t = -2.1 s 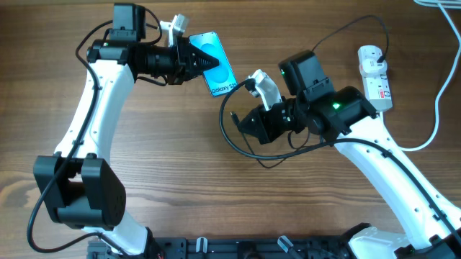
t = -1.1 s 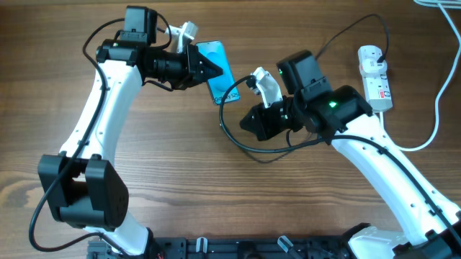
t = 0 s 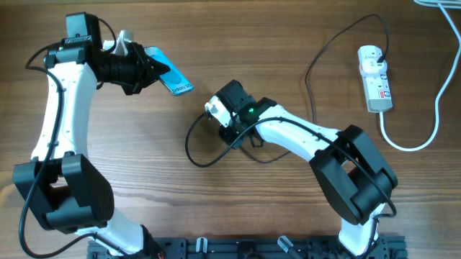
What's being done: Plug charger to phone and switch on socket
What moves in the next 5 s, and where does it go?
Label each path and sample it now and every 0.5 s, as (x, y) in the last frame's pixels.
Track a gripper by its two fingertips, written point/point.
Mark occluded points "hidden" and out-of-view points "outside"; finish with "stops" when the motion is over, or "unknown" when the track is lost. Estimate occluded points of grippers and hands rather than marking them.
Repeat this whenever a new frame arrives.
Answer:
blue-screen Galaxy phone: (168, 70) (168, 70) (168, 70) (168, 70) (168, 70) (168, 71) (177, 69) (195, 65) (202, 61) (208, 62) (215, 64)
black charger cable plug: (225, 132) (225, 132) (225, 132) (225, 131) (223, 130) (226, 127) (241, 121) (251, 125) (247, 124) (243, 121) (239, 117)
robot's left gripper: (168, 71)/(168, 70) (168, 71)/(168, 70) (167, 71)/(168, 70) (167, 71)/(168, 70) (167, 71)/(168, 70) (168, 72)/(168, 71) (177, 65)/(177, 65) (199, 65)/(199, 65) (212, 61)/(212, 60) (217, 61)/(217, 61) (216, 63)/(217, 63)
robot's right gripper: (225, 134)/(229, 130) (226, 134)/(229, 130) (227, 134)/(230, 131) (228, 134)/(230, 132) (229, 134)/(230, 133) (233, 134)/(234, 134) (250, 126)/(251, 126) (258, 135)/(258, 134) (254, 134)/(254, 134) (245, 128)/(245, 128) (242, 121)/(242, 121)

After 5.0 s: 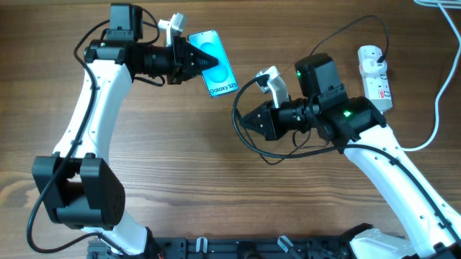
blue-screen Galaxy phone: (213, 63) (227, 66) (227, 64) (226, 65) (227, 65) (226, 65) (225, 66) (225, 66) (225, 66) (223, 67) (228, 72)
black charger cable plug: (239, 117) (242, 110) (244, 107) (243, 104) (243, 104) (243, 104) (242, 103) (240, 102) (240, 102) (238, 102) (241, 107)
robot's left gripper: (216, 63)/(216, 63) (229, 64)/(229, 64) (228, 63)/(229, 62) (229, 65)/(229, 65) (229, 65)/(230, 65) (229, 65)/(229, 65) (229, 66)/(229, 65) (229, 66)/(229, 66) (229, 66)/(229, 66) (227, 68)/(228, 67) (231, 72)/(231, 72)
robot's right gripper: (242, 122)/(242, 122) (245, 114)/(245, 114) (246, 114)/(246, 114) (245, 111)/(245, 111) (245, 112)/(246, 112) (246, 111)/(246, 111) (245, 110)/(246, 110) (244, 109)/(244, 109) (244, 109)/(244, 109) (241, 108)/(242, 108) (231, 106)/(246, 103)

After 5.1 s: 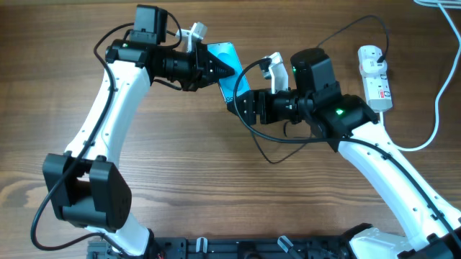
blue-screen Galaxy phone: (229, 73) (232, 71) (236, 68) (235, 65) (234, 65) (239, 68) stops
black charger cable plug: (242, 108) (243, 108) (243, 107) (244, 103) (249, 99) (253, 102) (252, 104) (251, 105) stops
robot's left gripper: (232, 73)/(233, 73) (234, 69)/(235, 68) (240, 69)/(240, 69) (241, 65)/(242, 65) (237, 66)/(238, 66) (239, 67)/(240, 67) (242, 68)/(243, 68) (242, 68)/(243, 68) (243, 71)/(244, 71) stops
robot's right gripper: (229, 106)/(249, 103) (236, 118)/(259, 108) (246, 126)/(274, 111) (255, 126)/(269, 119) (252, 114)/(261, 110) (252, 114)/(258, 111) (254, 114)/(255, 114) (254, 113)/(254, 113) (253, 115)/(253, 115) stops

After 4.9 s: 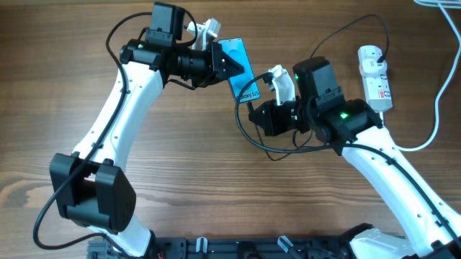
blue-screen Galaxy phone: (238, 70) (229, 67) (219, 64) (218, 63) (223, 70) (233, 73) (241, 68) (248, 64) stops
black charger cable plug: (250, 107) (240, 106) (230, 105) (228, 104) (229, 109) (237, 110) (250, 106) (261, 102) (260, 99) stops
robot's left gripper: (242, 72)/(243, 72) (251, 79)/(252, 78) (221, 68)/(222, 68) (217, 61)/(217, 61) (228, 73)/(228, 73) (225, 67)/(226, 67) (250, 67)/(251, 66) stops
robot's right gripper: (251, 115)/(252, 115) (237, 112)/(265, 103) (259, 100)/(288, 95) (290, 106)/(327, 106) (292, 112)/(329, 110) (280, 120)/(294, 117) (260, 122)/(272, 116) (261, 110)/(265, 108) (262, 107)/(262, 107) (261, 105)/(261, 105) (256, 105)/(263, 102)

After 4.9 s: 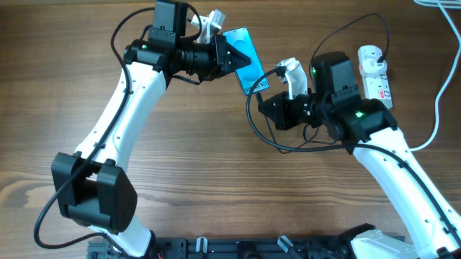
blue-screen Galaxy phone: (246, 61) (254, 64) (225, 55) (202, 66) (203, 76) (204, 86) (201, 99) (209, 98) (215, 98) stops
black charger cable plug: (259, 98) (272, 100) (246, 89) (219, 96) (219, 104) (218, 112) (205, 127) (216, 127) (224, 126) stops
robot's left gripper: (249, 64)/(250, 63) (256, 69)/(257, 69) (227, 58)/(228, 58) (202, 69)/(203, 69) (202, 83)/(202, 83) (204, 89)/(204, 89) (202, 99)/(208, 97) (190, 98)/(212, 91) (180, 82)/(180, 82) (147, 92)/(175, 77) (146, 93)/(175, 78)
robot's right gripper: (260, 105)/(261, 105) (246, 105)/(273, 95) (248, 100)/(276, 90) (286, 92)/(320, 93) (287, 91)/(322, 93) (287, 91)/(322, 93) (287, 91)/(322, 93) (287, 91)/(322, 93) (287, 91)/(322, 93) (309, 82)/(317, 82) (396, 55)/(396, 55)

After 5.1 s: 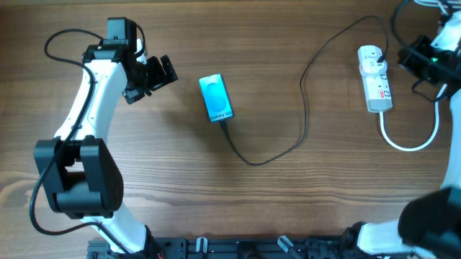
robot's right gripper: (401, 52)/(401, 52) (402, 70)/(425, 92) (389, 71)/(418, 86) (389, 78)/(418, 93) (388, 78)/(417, 93) (391, 75)/(416, 93) (386, 74)/(412, 91) stops

